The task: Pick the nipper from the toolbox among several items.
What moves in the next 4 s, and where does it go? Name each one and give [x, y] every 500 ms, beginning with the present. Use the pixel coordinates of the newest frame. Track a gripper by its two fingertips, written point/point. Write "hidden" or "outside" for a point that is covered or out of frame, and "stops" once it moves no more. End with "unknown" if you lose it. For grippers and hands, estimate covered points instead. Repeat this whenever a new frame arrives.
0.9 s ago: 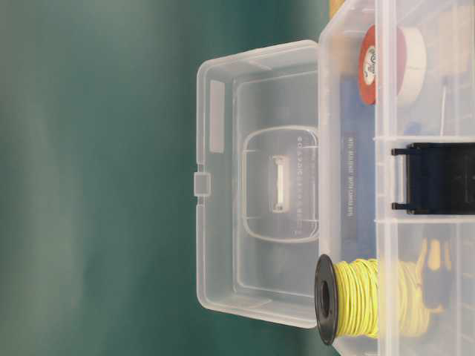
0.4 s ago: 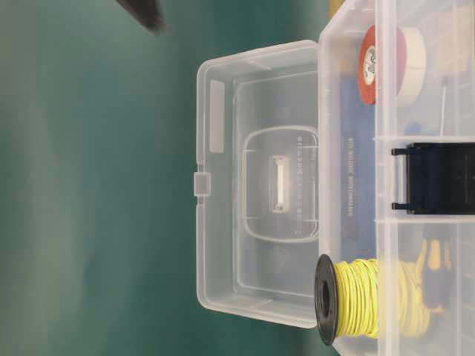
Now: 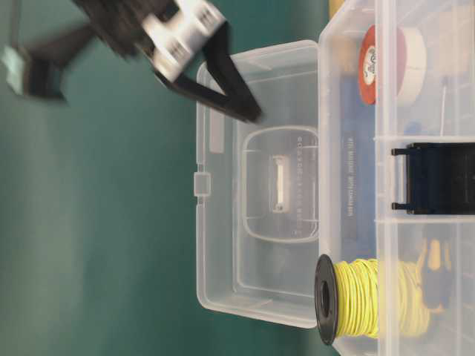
blue-handled nipper: [420, 178] [420, 178] [420, 178] [345, 174] [280, 167] [397, 162] hidden hidden hidden
black robot gripper: [260, 119]/[251, 121] [377, 148]/[363, 149] [423, 162]/[413, 161] [344, 157]/[338, 156] [276, 145]/[270, 143] [384, 129]/[371, 133] outside [267, 67]/[294, 21] outside

